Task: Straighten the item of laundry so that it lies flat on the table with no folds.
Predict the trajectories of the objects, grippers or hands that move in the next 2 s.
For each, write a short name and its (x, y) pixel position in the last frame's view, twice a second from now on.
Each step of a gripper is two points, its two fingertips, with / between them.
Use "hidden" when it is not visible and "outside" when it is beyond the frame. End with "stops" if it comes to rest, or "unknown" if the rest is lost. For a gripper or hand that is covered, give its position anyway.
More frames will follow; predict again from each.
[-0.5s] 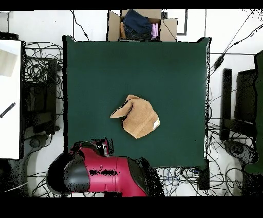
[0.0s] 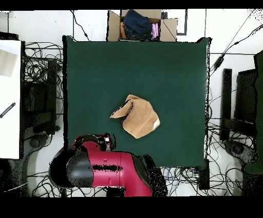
gripper: (96, 134)/(106, 133) (105, 124)/(115, 124) (112, 115)/(122, 115) (114, 107)/(124, 107) (113, 99)/(123, 99)

